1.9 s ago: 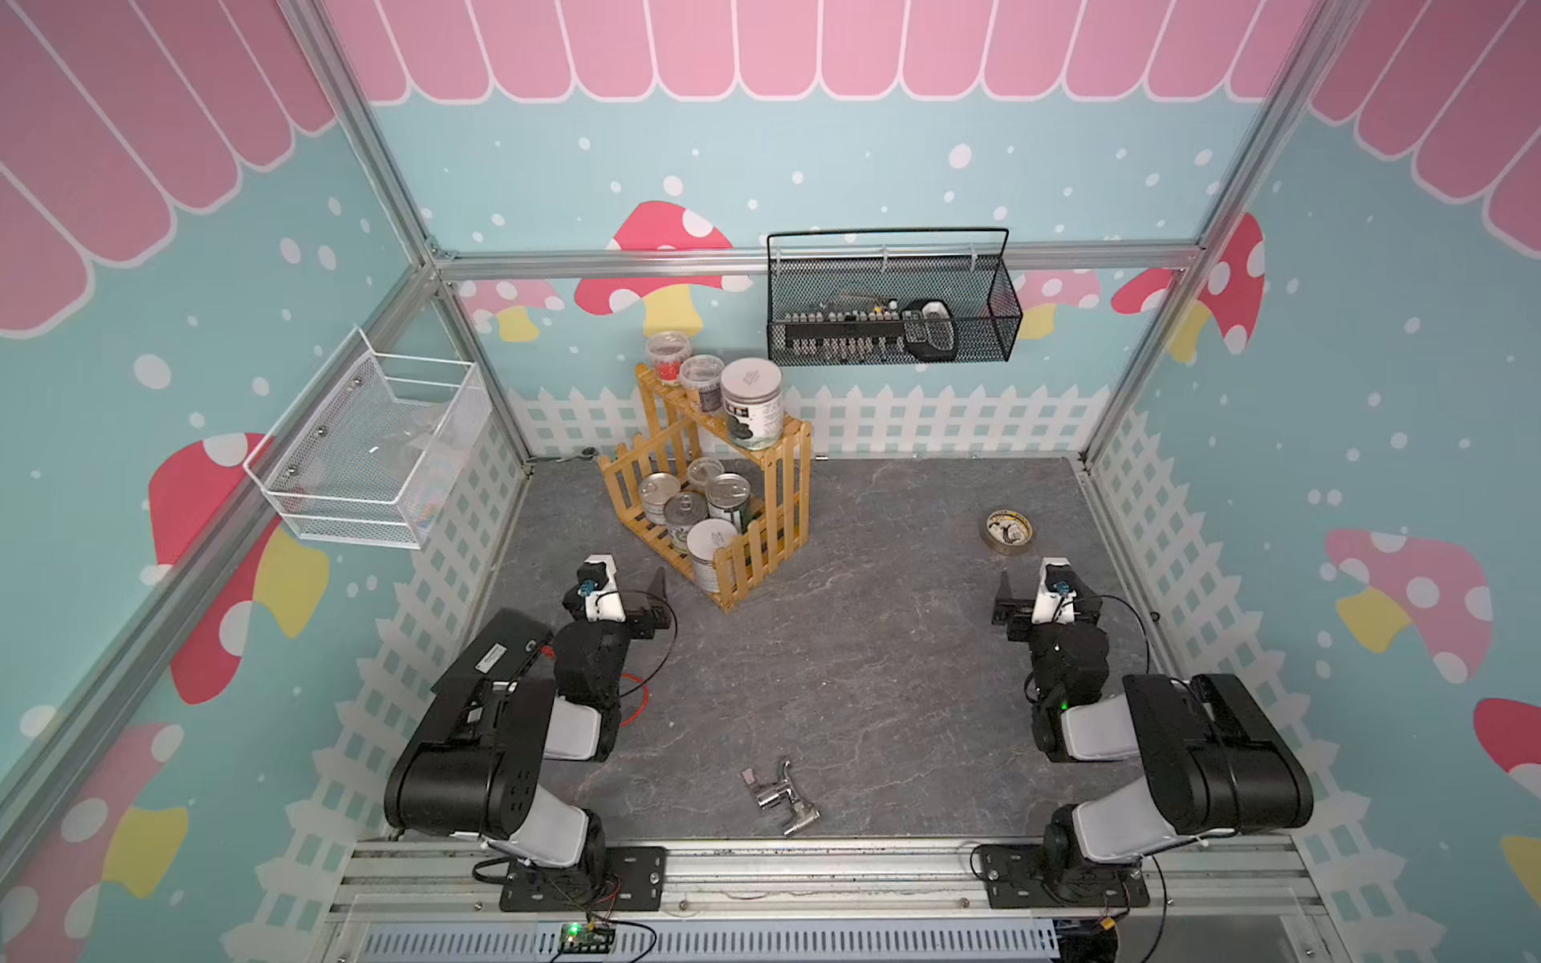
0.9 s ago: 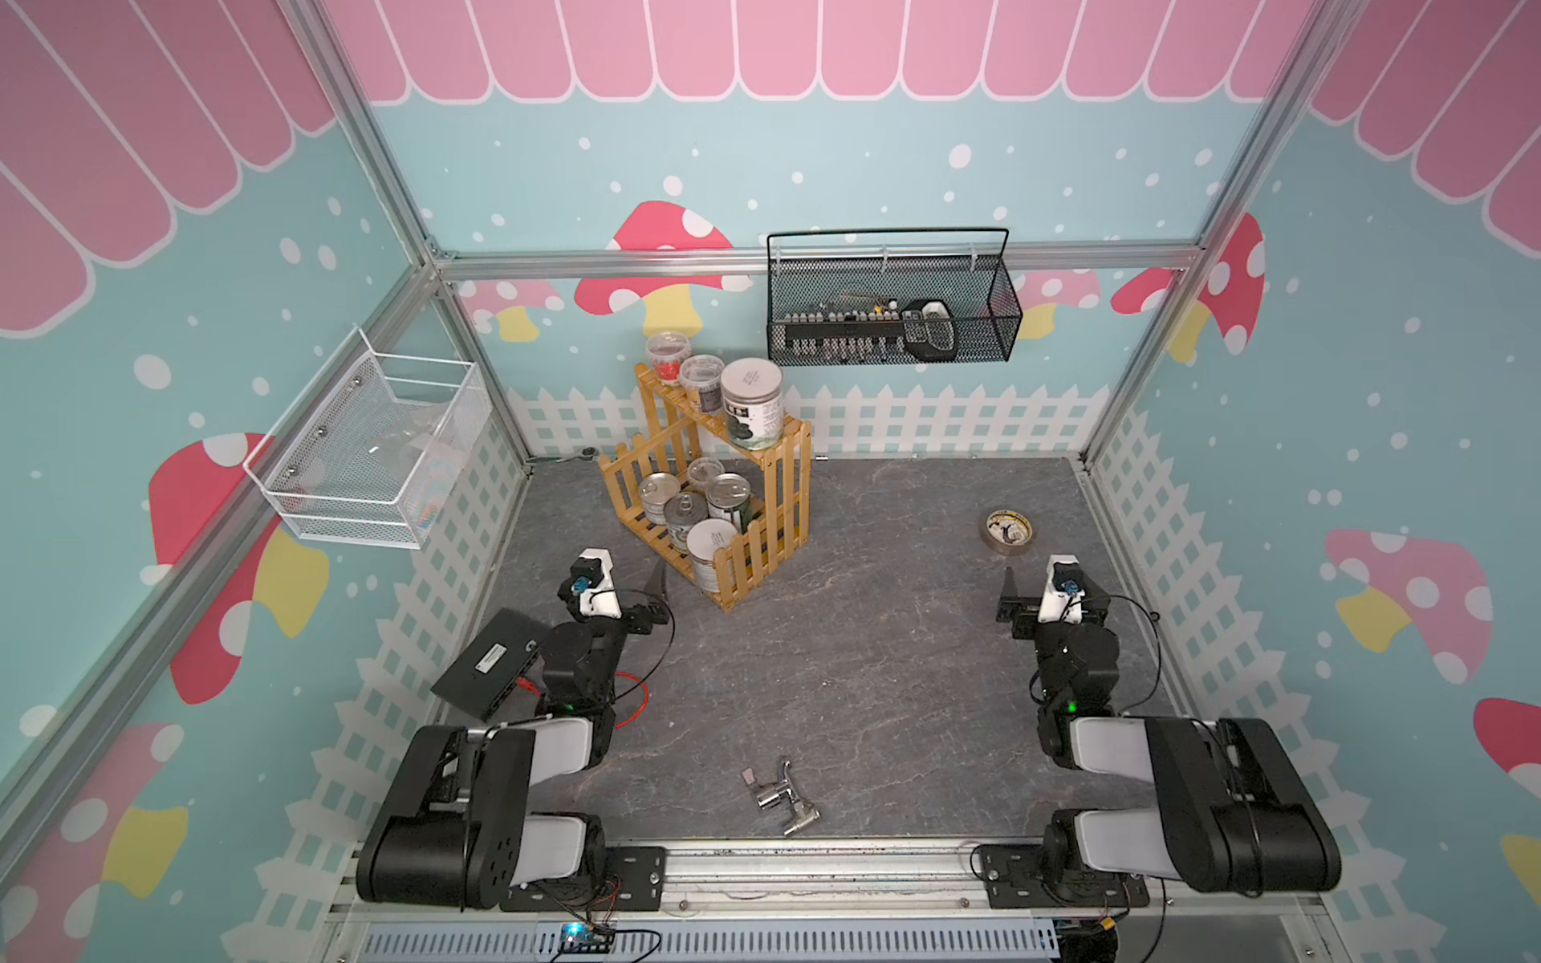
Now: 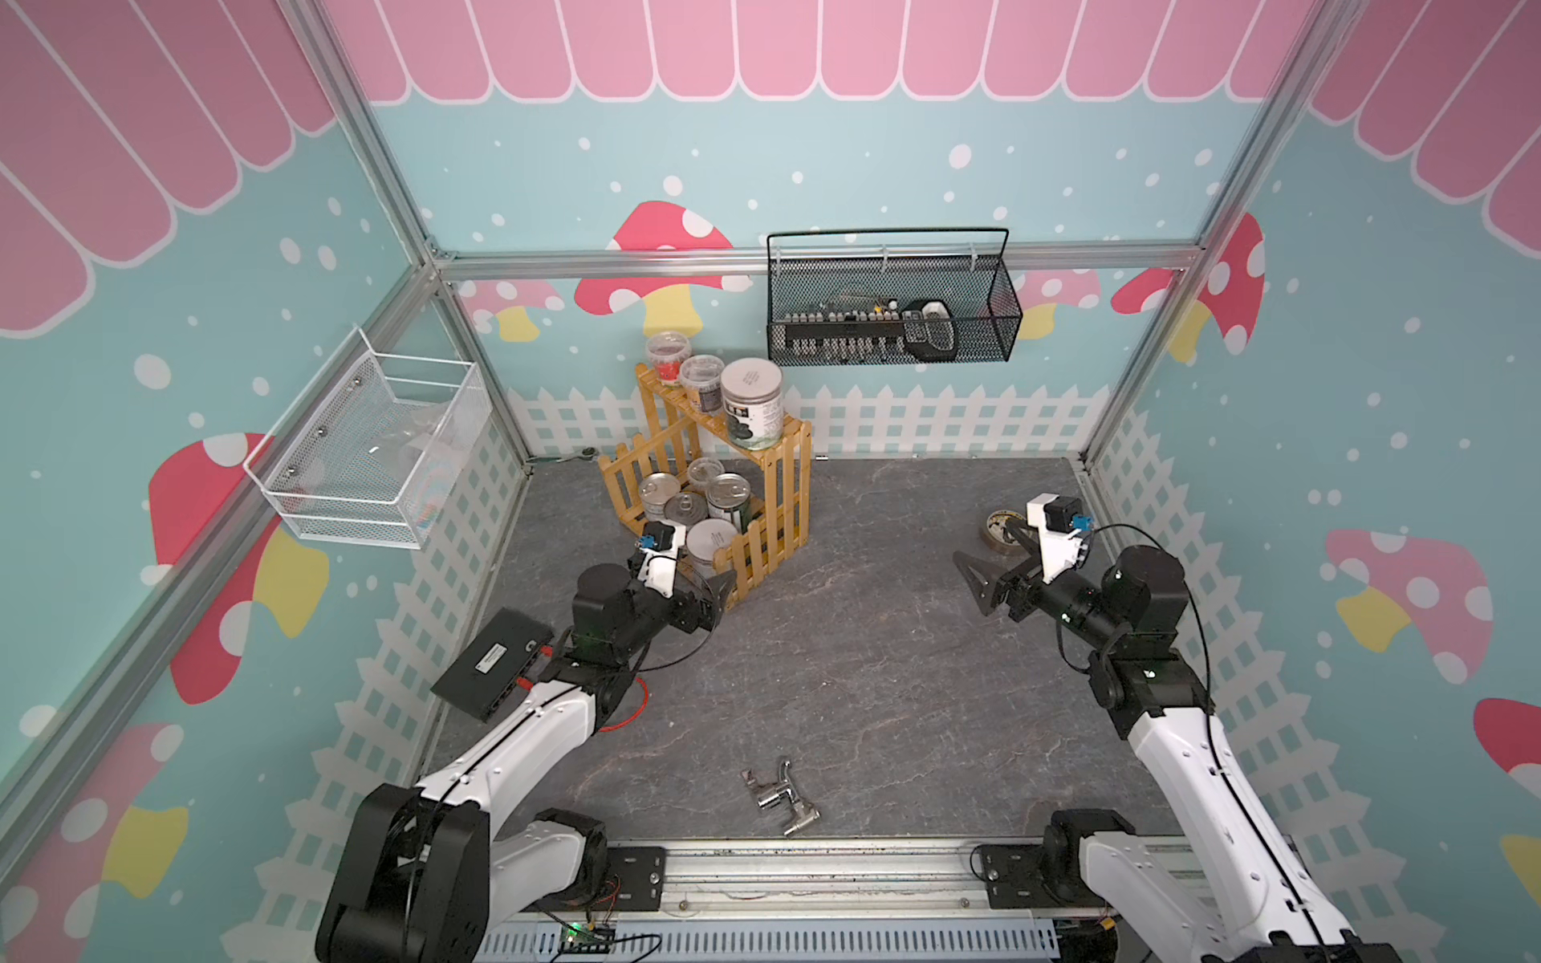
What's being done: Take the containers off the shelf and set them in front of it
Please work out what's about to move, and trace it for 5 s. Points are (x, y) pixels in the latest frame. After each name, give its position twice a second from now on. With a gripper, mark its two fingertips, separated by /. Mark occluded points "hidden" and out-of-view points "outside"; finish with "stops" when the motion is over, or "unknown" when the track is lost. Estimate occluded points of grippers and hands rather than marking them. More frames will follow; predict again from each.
wooden shelf: (710, 489) (710, 489) (710, 489) (710, 489) (724, 491) (751, 498) (775, 506) (801, 502) stops
small red-label tub: (667, 356) (667, 356) (667, 356) (667, 356) (675, 362) (698, 383) (717, 392) (742, 394) stops
small orange-label tub: (703, 380) (703, 380) (703, 380) (703, 380) (715, 384) (749, 402) (773, 407) (799, 405) stops
large white canister: (751, 400) (751, 400) (751, 400) (753, 398) (771, 397) (811, 412) (840, 409) (868, 401) stops
green canister with white lid: (713, 554) (713, 554) (713, 554) (715, 552) (732, 555) (773, 566) (809, 571) (841, 563) (851, 561) stops
silver tin can: (660, 501) (660, 501) (660, 501) (662, 501) (672, 508) (696, 530) (720, 544) (744, 546) stops
dark-label tin can: (686, 522) (686, 522) (686, 522) (686, 522) (700, 526) (734, 547) (763, 556) (793, 552) stops
small clear-lidded tub: (705, 477) (705, 477) (705, 477) (705, 477) (713, 481) (737, 498) (751, 508) (769, 508) stops
wide tin can: (727, 501) (727, 501) (727, 501) (729, 501) (743, 503) (775, 518) (802, 520) (826, 514) stops
robot's left gripper: (684, 553)/(735, 575) (703, 539)/(734, 558) (713, 549)/(730, 558) (723, 553)/(730, 558) (749, 552)/(755, 556) (798, 574)/(805, 577) (844, 570)/(852, 572) (880, 556)/(889, 558) (890, 554)/(918, 558) (862, 552)/(905, 564) (718, 517)/(767, 525)
robot's right gripper: (956, 554)/(1005, 524) (947, 567)/(993, 537) (945, 567)/(991, 538) (945, 565)/(990, 536) (945, 567)/(991, 539) (946, 567)/(993, 542) (944, 559)/(990, 537) (961, 548)/(1015, 538) (966, 548)/(1021, 539) (929, 560)/(980, 548) (877, 549)/(924, 545)

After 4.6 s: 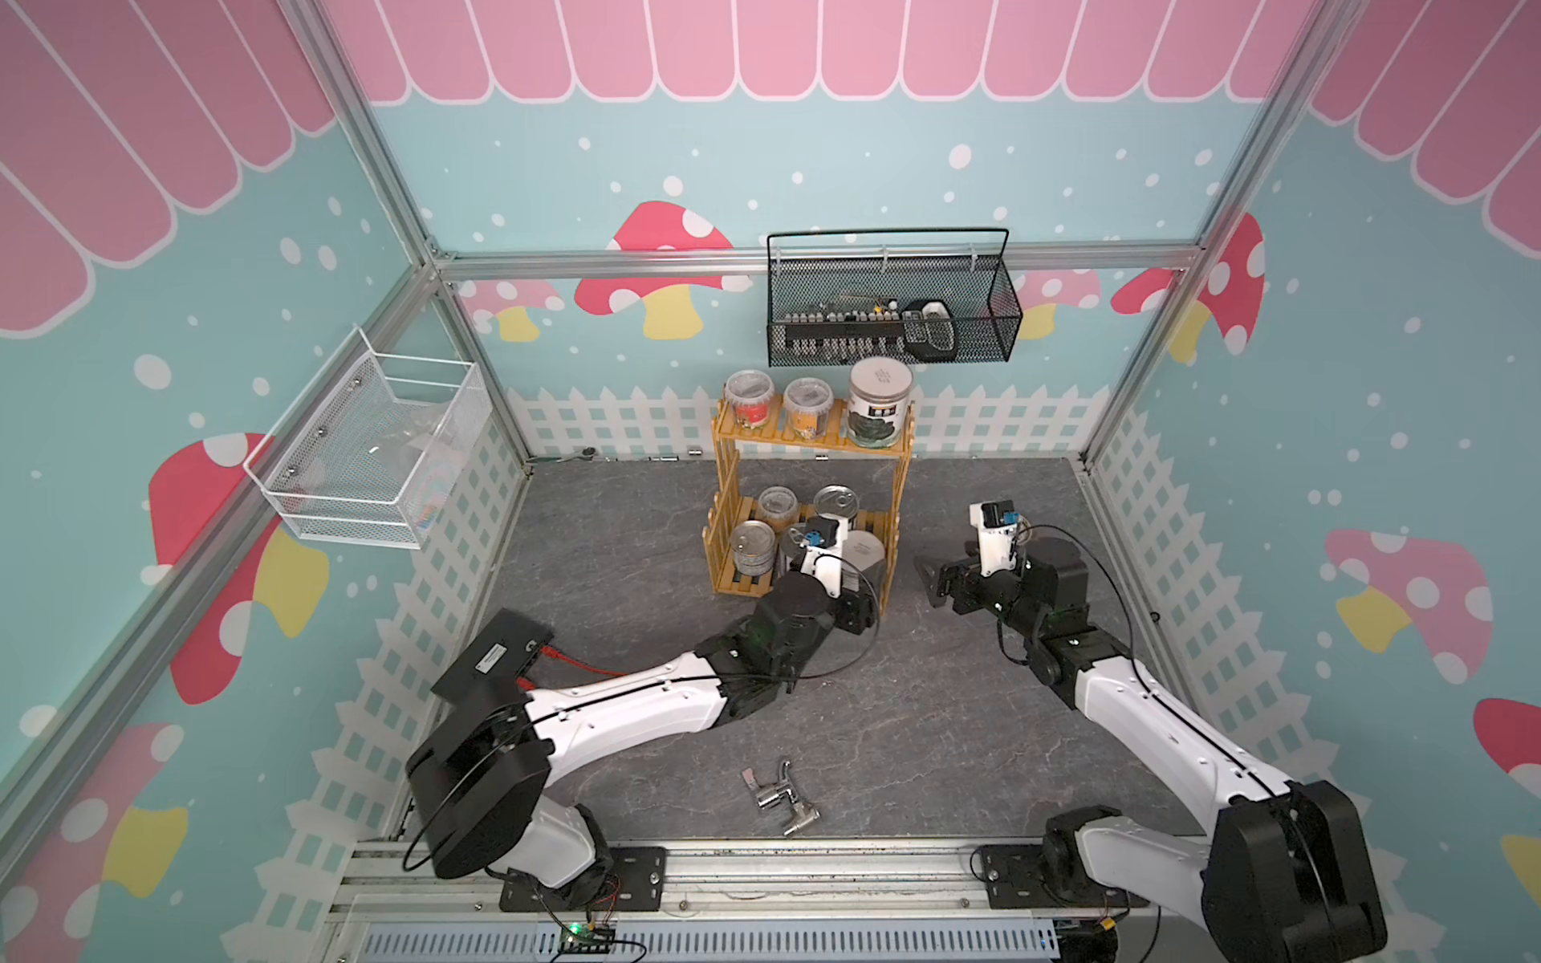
small orange-label tub: (807, 404) (809, 404) (811, 404) (814, 406) (820, 408) (831, 411) stops
green canister with white lid: (860, 561) (860, 562) (860, 563) (864, 563) (871, 564) (882, 565) stops
silver tin can: (754, 549) (755, 549) (756, 549) (760, 552) (767, 556) (776, 560) stops
dark-label tin can: (802, 554) (804, 554) (806, 554) (811, 555) (818, 557) (829, 560) stops
robot's left gripper: (839, 550)/(884, 564) (698, 517)/(748, 522) (690, 526)/(732, 528) (714, 533)/(732, 534) (725, 545)/(734, 545) (739, 551)/(747, 550) (744, 548)/(752, 547) (743, 549)/(758, 548) (736, 540)/(764, 540) (712, 515)/(763, 531) (721, 437)/(778, 463)
robot's right gripper: (916, 558)/(965, 546) (874, 544)/(918, 543) (886, 548)/(906, 549) (892, 547)/(909, 548) (901, 542)/(916, 542) (915, 537)/(928, 536) (916, 532)/(932, 531) (915, 528)/(938, 527) (916, 537)/(958, 533) (901, 551)/(959, 529) (894, 554)/(946, 520)

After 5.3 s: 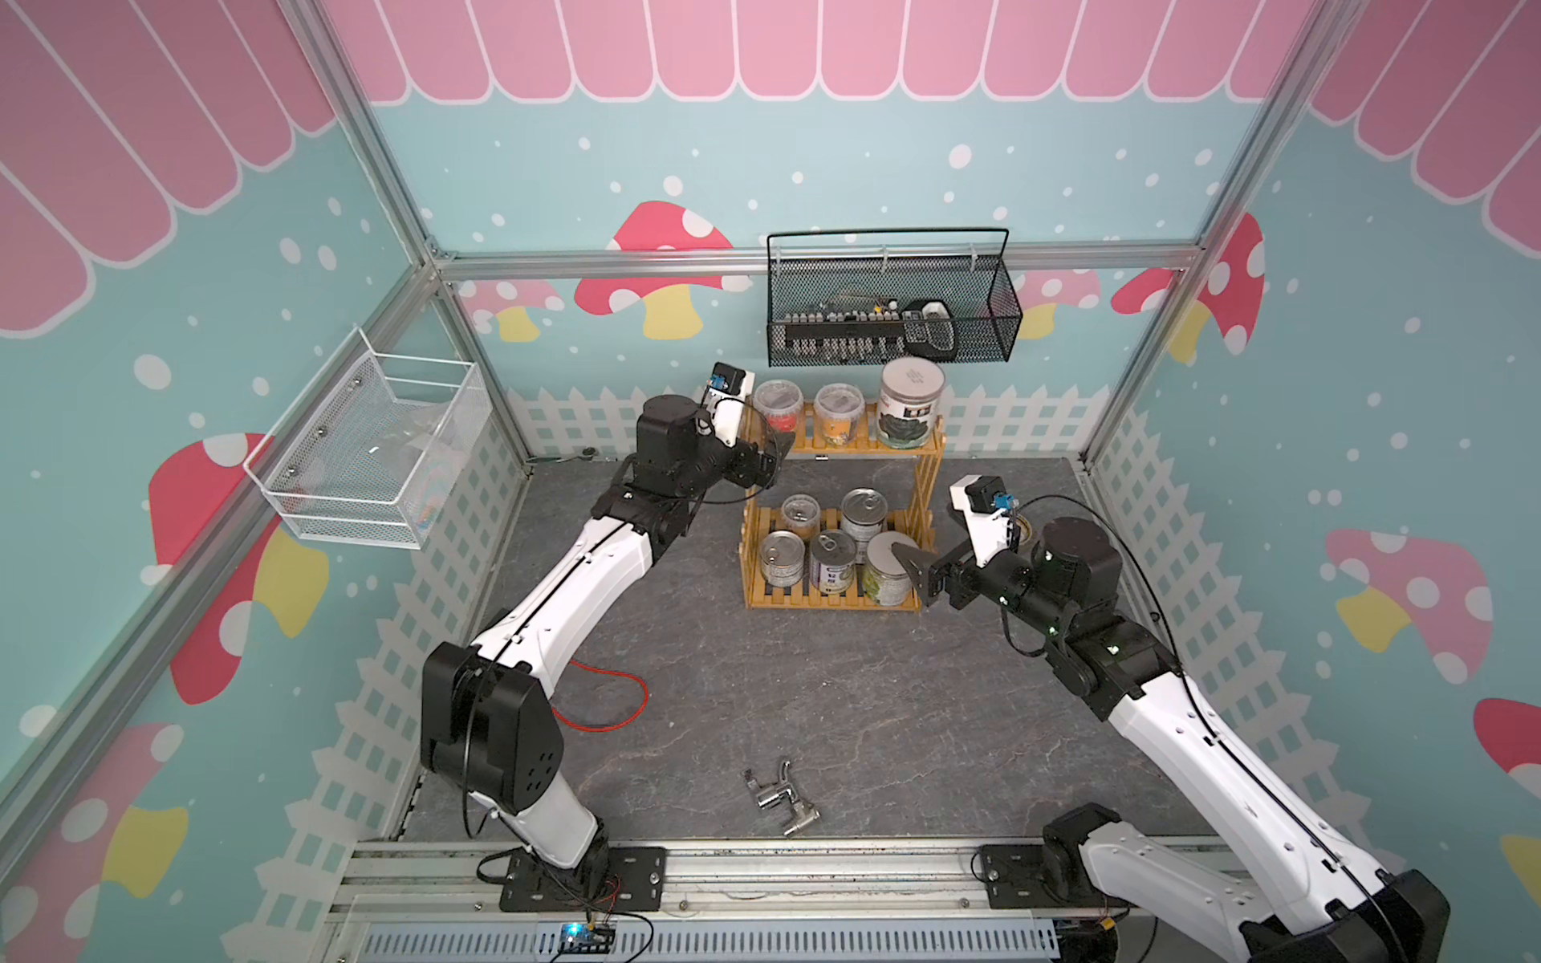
small red-label tub: (778, 407) (778, 407) (778, 407) (773, 423) (772, 539) (766, 631) (761, 643) stops
robot's left gripper: (735, 412)/(791, 436) (749, 386)/(803, 408) (759, 393)/(796, 408) (750, 391)/(789, 407) (770, 530)/(810, 552) (744, 633)/(782, 646) (747, 637)/(785, 648) (740, 638)/(788, 651) (724, 601)/(783, 616) (701, 558)/(759, 573) (700, 562)/(757, 578)
robot's right gripper: (895, 546)/(947, 510) (896, 544)/(950, 507) (897, 540)/(951, 504) (895, 540)/(949, 503) (891, 541)/(943, 501) (885, 561)/(933, 521) (884, 562)/(932, 521) (884, 562)/(933, 521) (859, 529)/(909, 496) (818, 426)/(883, 417) (806, 407)/(870, 404)

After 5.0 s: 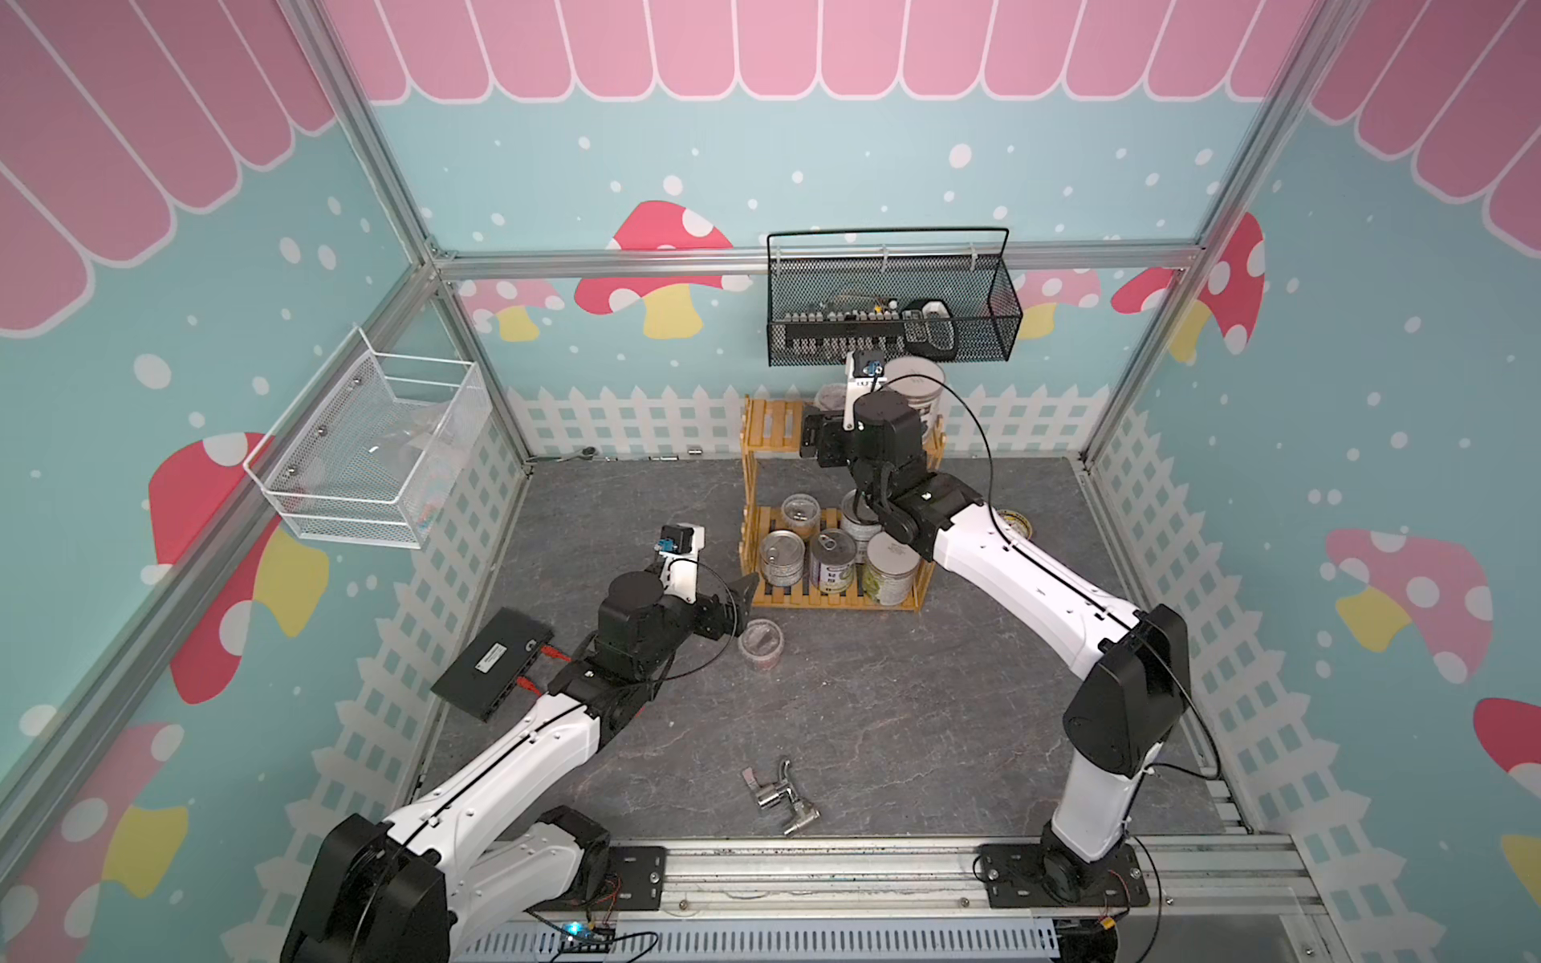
small orange-label tub: (838, 412) (838, 412) (836, 412) (833, 422) (836, 492) (843, 587) (843, 642) stops
robot's right gripper: (806, 407)/(870, 404) (805, 402)/(863, 401) (812, 398)/(858, 397) (807, 412)/(853, 404) (813, 475)/(857, 453) (827, 628)/(860, 600) (820, 653)/(851, 629) (818, 654)/(849, 631) (817, 651)/(851, 626) (816, 640)/(861, 607) (872, 532)/(930, 504)

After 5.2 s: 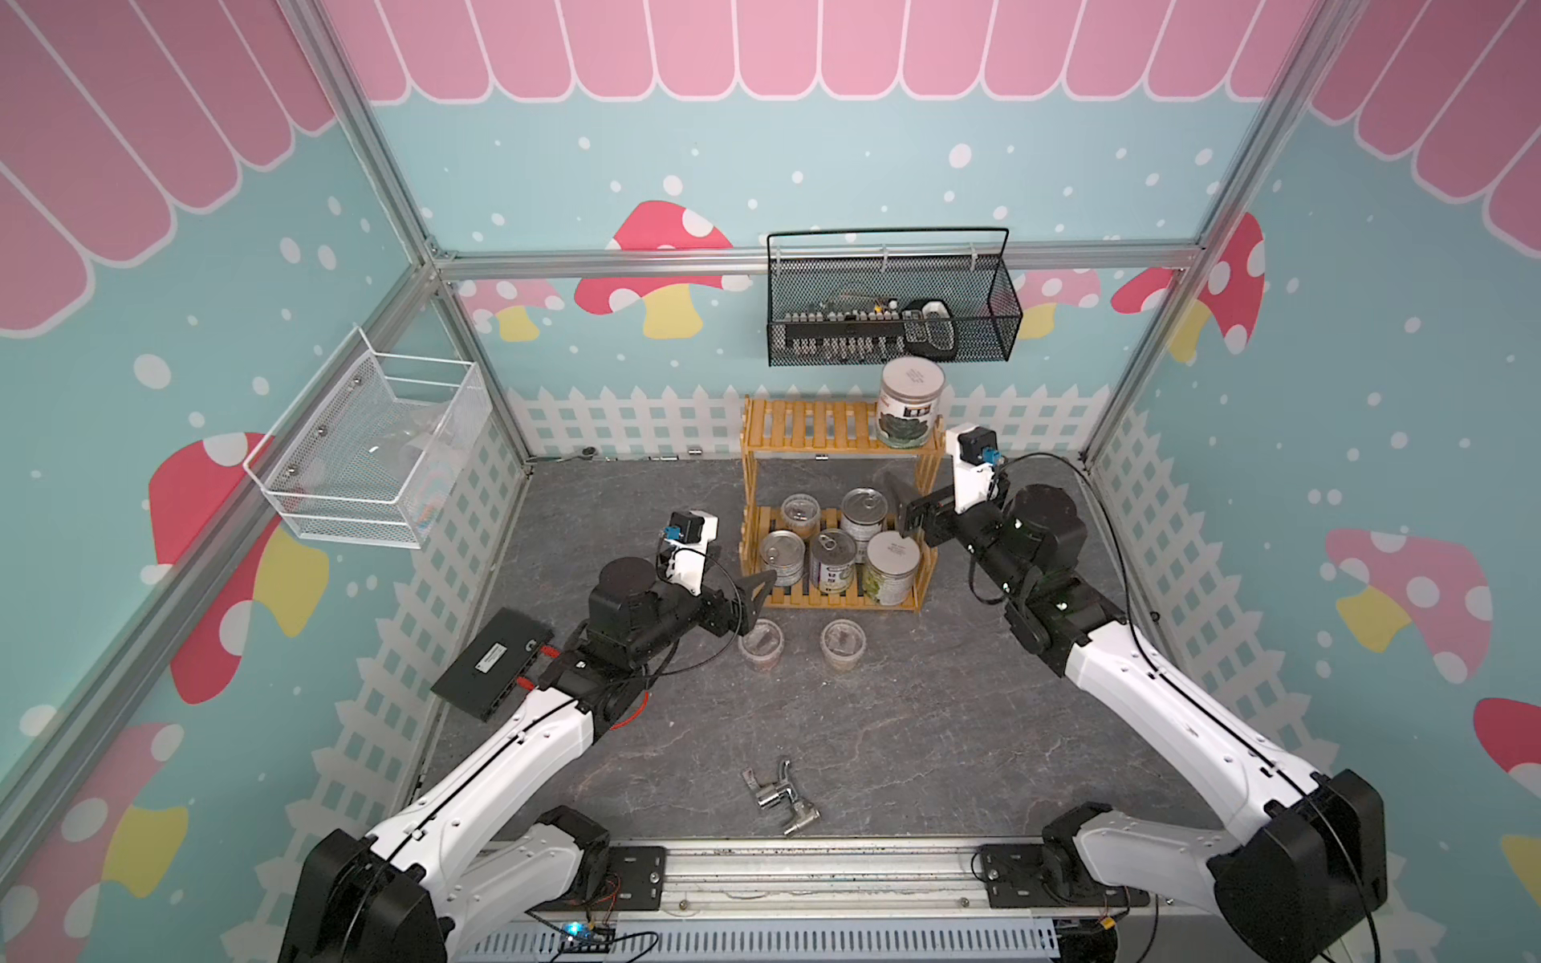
large white canister: (908, 400) (906, 398) (901, 393) (899, 392) (903, 409) (888, 540) (909, 632) (921, 642) stops
robot's left gripper: (722, 551)/(774, 576) (716, 532)/(769, 557) (712, 530)/(763, 554) (710, 529)/(761, 553) (713, 521)/(763, 546) (720, 526)/(767, 553) (732, 549)/(776, 576) stops
robot's right gripper: (888, 475)/(950, 450) (882, 414)/(942, 390) (877, 392)/(935, 371) (875, 383)/(924, 367) (876, 406)/(924, 384) (850, 544)/(890, 506) (886, 642)/(930, 615) (897, 643)/(945, 626) (898, 640)/(946, 625) (896, 636)/(952, 619) (903, 599)/(962, 579)

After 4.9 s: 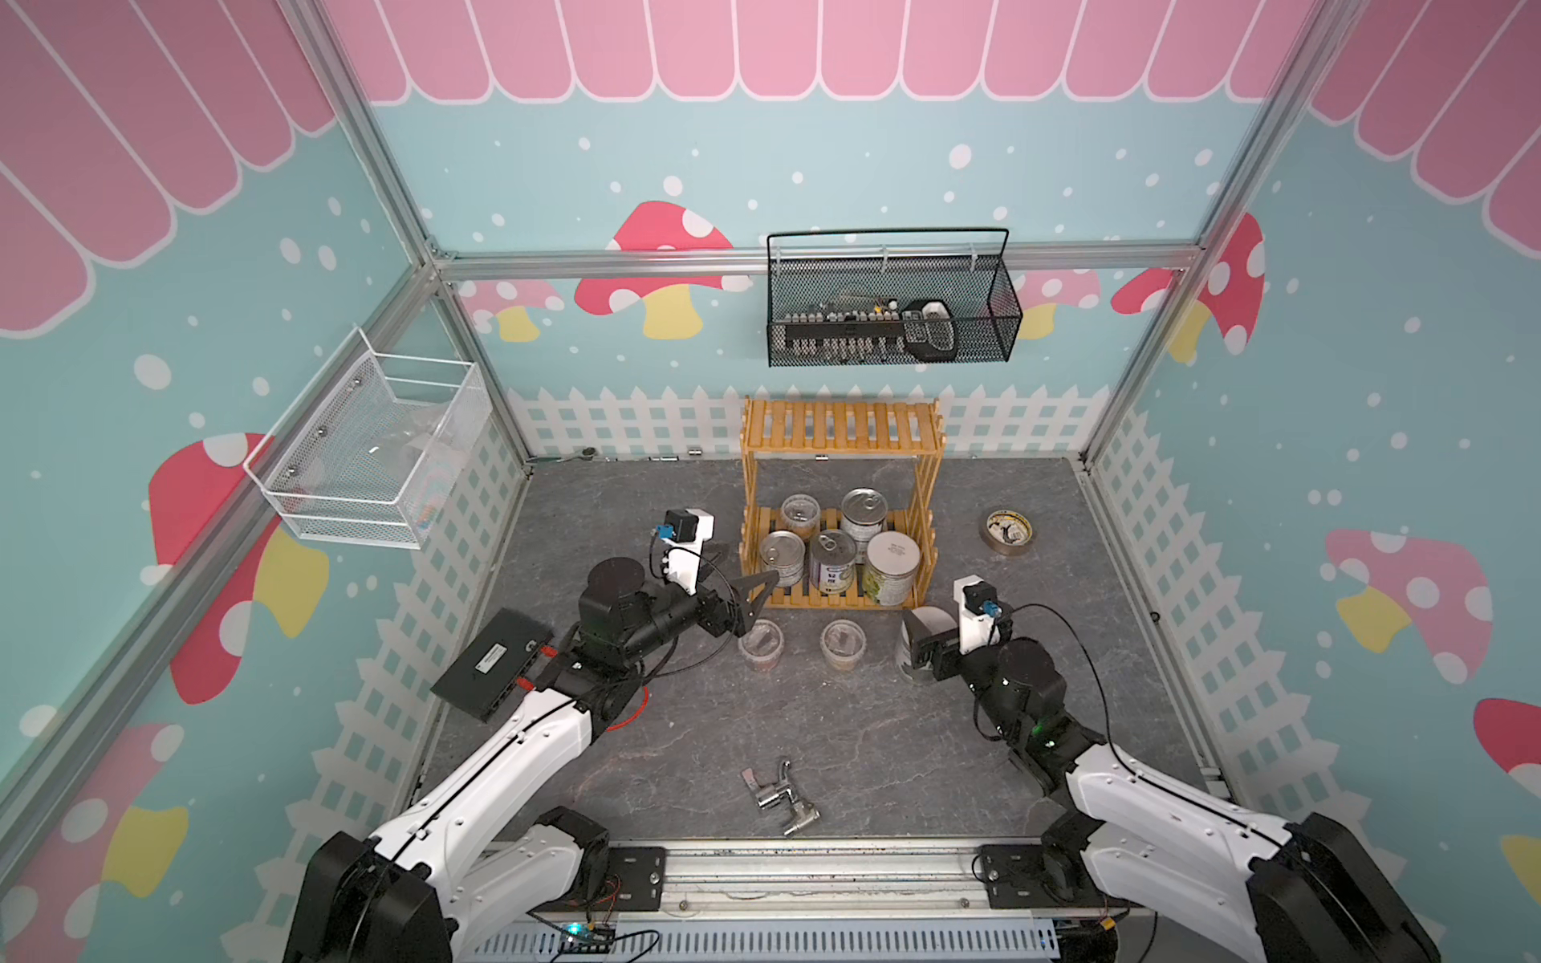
robot's right gripper: (904, 610)/(964, 592) (857, 575)/(911, 557) (829, 564)/(887, 564) (846, 564)/(906, 576) (861, 559)/(919, 576) (863, 546)/(919, 566) (869, 541)/(923, 563) (877, 543)/(923, 563) (875, 549)/(922, 564) (867, 548)/(917, 556) (850, 555)/(905, 553)

